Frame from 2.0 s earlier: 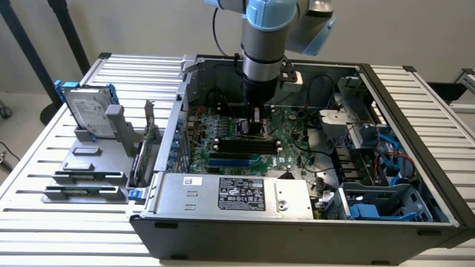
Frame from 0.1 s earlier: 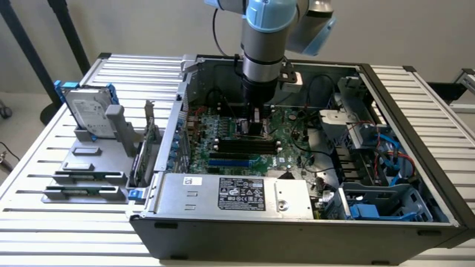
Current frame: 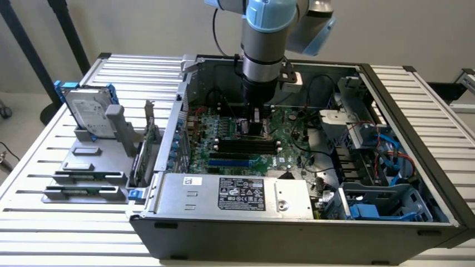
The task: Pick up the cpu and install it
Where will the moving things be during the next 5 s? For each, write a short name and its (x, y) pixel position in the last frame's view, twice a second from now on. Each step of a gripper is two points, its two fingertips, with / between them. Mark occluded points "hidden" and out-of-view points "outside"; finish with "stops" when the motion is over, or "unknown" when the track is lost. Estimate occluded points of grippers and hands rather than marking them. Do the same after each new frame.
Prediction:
gripper: (252, 136)/(251, 121) (251, 136)/(251, 121) (252, 135)/(251, 119) (252, 130)/(251, 115) (249, 127)/(249, 111) (243, 124)/(243, 108) (239, 122)/(240, 106) stops

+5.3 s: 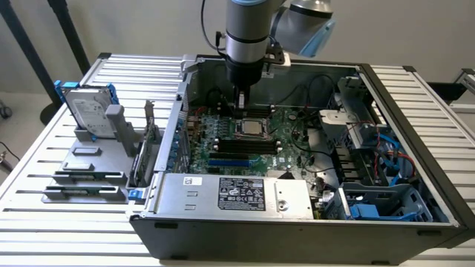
gripper: (239, 119)/(239, 110) (240, 115)/(240, 112) (242, 115)/(242, 115) (249, 116)/(249, 116) (259, 116)/(259, 115) (269, 115)/(268, 115) (278, 113)/(278, 113) (288, 111)/(288, 111) (295, 112)/(295, 112) stops

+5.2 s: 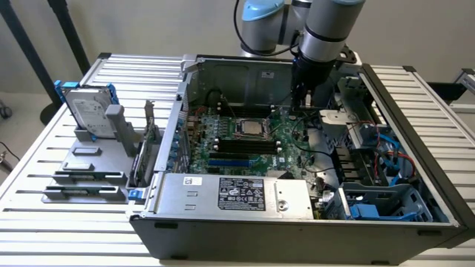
metal CPU socket load plate: (275, 122) (272, 121) (270, 121) (268, 121) (266, 120) (258, 124) (254, 126) stops
gripper: (293, 114)/(293, 114) (290, 114)/(290, 114) (285, 114)/(285, 114) (280, 114)/(280, 114) (274, 113)/(274, 113) (266, 113)/(266, 112) (258, 112)/(258, 111) (251, 110)/(251, 110) (243, 112)/(243, 112) (240, 114)/(240, 114) (239, 117)/(239, 117)

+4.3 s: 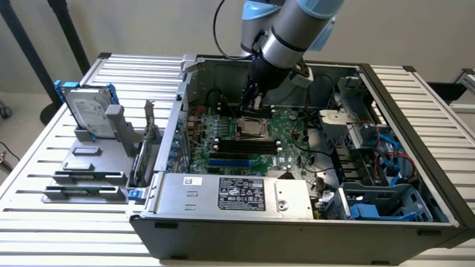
gripper: (240, 113)/(240, 113) (239, 116)/(239, 116) (239, 118)/(239, 118) (238, 120)/(238, 120) (238, 123)/(238, 123) (238, 124)/(238, 124) (237, 124)/(237, 123) (235, 122)/(235, 121) (228, 120)/(228, 120) (224, 119)/(224, 119) (224, 119)/(224, 119)

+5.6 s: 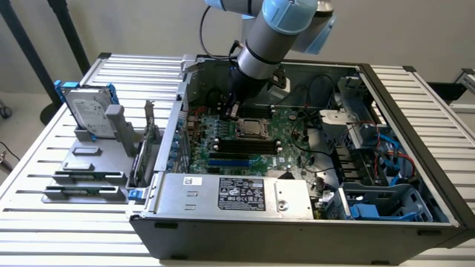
gripper: (224, 119)/(224, 119) (223, 119)/(223, 119) (219, 118)/(219, 118) (218, 117)/(218, 117) (218, 116)/(218, 116) (219, 115)/(219, 115) (217, 113)/(217, 113) (217, 109)/(217, 109) (217, 106)/(217, 106) stops

